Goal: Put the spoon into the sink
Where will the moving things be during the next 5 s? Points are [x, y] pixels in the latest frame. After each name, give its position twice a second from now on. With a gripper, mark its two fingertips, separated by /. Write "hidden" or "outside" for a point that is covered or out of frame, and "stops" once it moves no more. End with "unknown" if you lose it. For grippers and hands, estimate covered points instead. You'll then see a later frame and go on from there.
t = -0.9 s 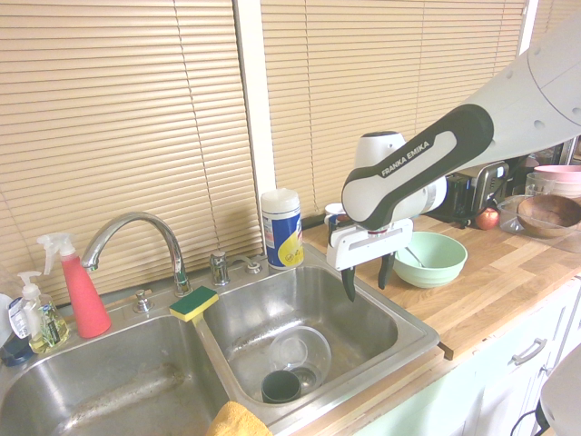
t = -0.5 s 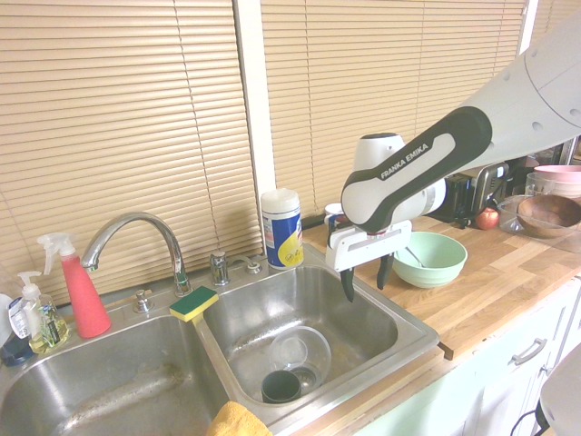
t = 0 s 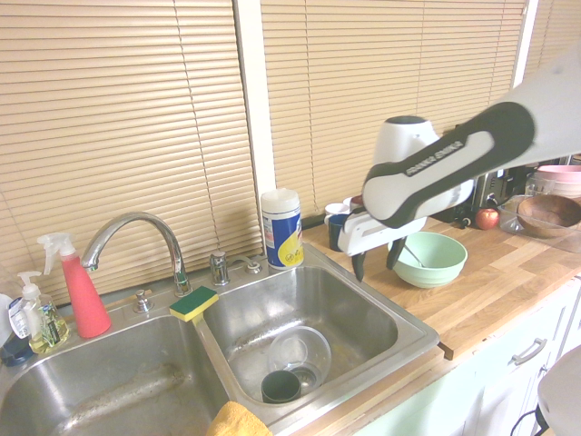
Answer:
robot gripper: [360, 280]/[389, 268] [386, 258]/[416, 249] [391, 258]/[419, 249] [395, 260]/[421, 250] [403, 255]/[429, 246] [400, 256]/[424, 249] [399, 257]/[415, 252] [401, 259]/[410, 256] [401, 260]/[406, 258] [402, 258]/[408, 257] [408, 253]/[413, 251]

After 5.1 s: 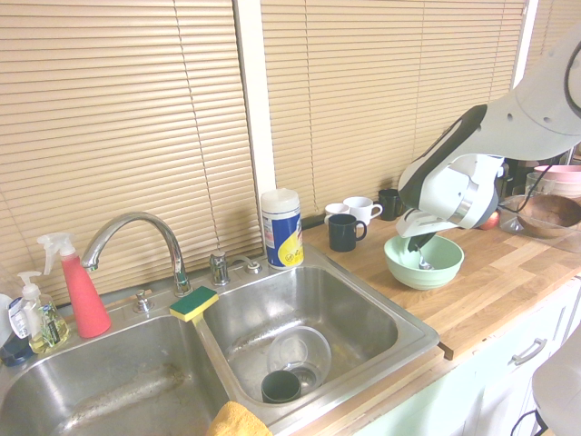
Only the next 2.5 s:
metal spoon: [421, 255] [434, 244] [420, 222] [361, 216] [345, 275] [336, 306]
robot gripper: [409, 251]/[415, 249] [419, 234]/[424, 232] [405, 210]/[411, 208] [343, 203]/[348, 202] [322, 259]/[327, 257] [310, 289]/[316, 286]

